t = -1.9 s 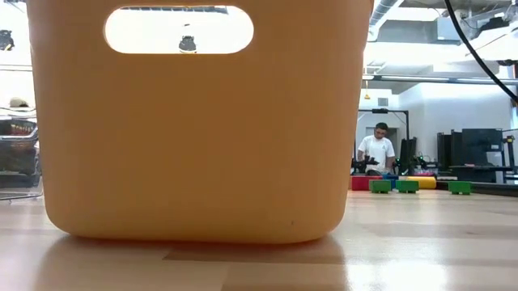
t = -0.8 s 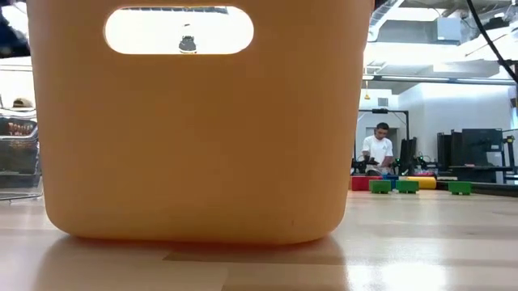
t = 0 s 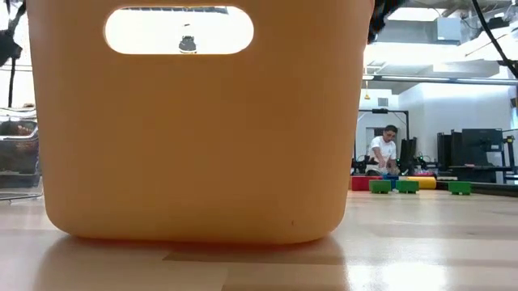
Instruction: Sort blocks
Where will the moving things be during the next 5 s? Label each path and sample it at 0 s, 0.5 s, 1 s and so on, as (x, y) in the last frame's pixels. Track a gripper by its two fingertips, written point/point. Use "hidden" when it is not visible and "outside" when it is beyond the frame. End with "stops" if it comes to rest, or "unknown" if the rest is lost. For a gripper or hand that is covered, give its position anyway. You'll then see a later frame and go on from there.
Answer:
right gripper: outside (346, 132)/(338, 130) (358, 167)/(348, 165) (361, 176)/(354, 174) (364, 183)/(360, 181) (359, 178)/(356, 176) outside outside outside outside outside

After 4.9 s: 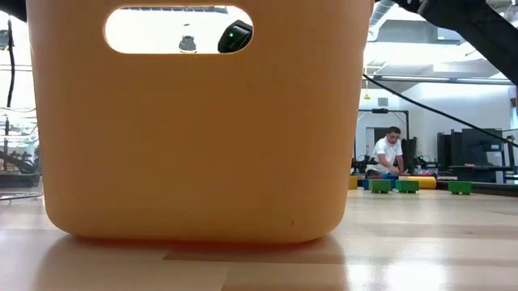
yellow block: (350, 183) (350, 183) (350, 183) (350, 183) (350, 183) hidden hidden hidden (223, 13) hidden hidden
left gripper: outside outside outside outside outside outside outside (141, 43)/(137, 59) (172, 19)/(170, 42) (194, 14)/(193, 18) outside
right gripper: outside outside outside (344, 160)/(335, 158) (354, 172)/(342, 171) (353, 190)/(346, 188) (353, 175)/(346, 173) outside (222, 19)/(220, 13) outside outside

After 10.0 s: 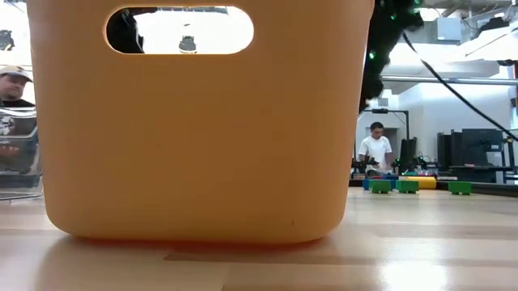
orange plastic basket: (198, 117) (198, 117) (198, 117) (198, 117) (195, 117) (191, 117) stops
right gripper: (343, 133)/(333, 128) (338, 147)/(328, 136) (343, 150)/(328, 139) (345, 145)/(328, 137) (345, 151)/(329, 145) (346, 157)/(330, 153) (346, 163)/(332, 160) (354, 164)/(338, 162) (363, 164)/(345, 163) (369, 172)/(345, 171) (372, 188)/(337, 184)

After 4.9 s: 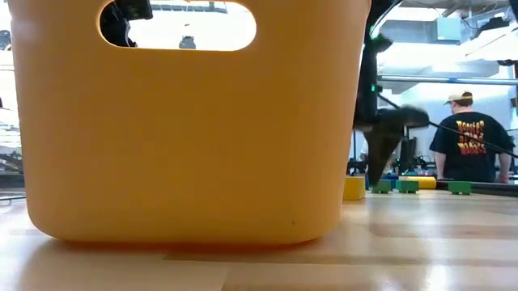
yellow block: (351, 188) hidden hidden hidden hidden (229, 20) hidden hidden hidden hidden hidden
left gripper: outside outside outside (220, 29)/(215, 31) (223, 23)/(216, 27) (226, 17)/(216, 22) (208, 32)/(197, 38) (184, 54)/(173, 59) outside outside outside
right gripper: (372, 188)/(337, 184) outside outside outside outside (229, 35)/(232, 27) outside outside outside outside outside

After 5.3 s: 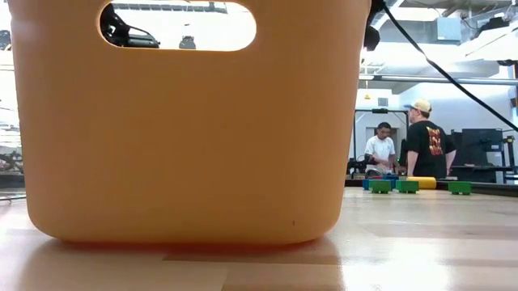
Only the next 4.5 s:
right gripper: outside outside (344, 99)/(340, 95) (363, 125)/(360, 122) (380, 167)/(375, 165) (381, 181)/(370, 176) (382, 185)/(374, 181) (383, 188)/(378, 185) (345, 123)/(342, 120) outside

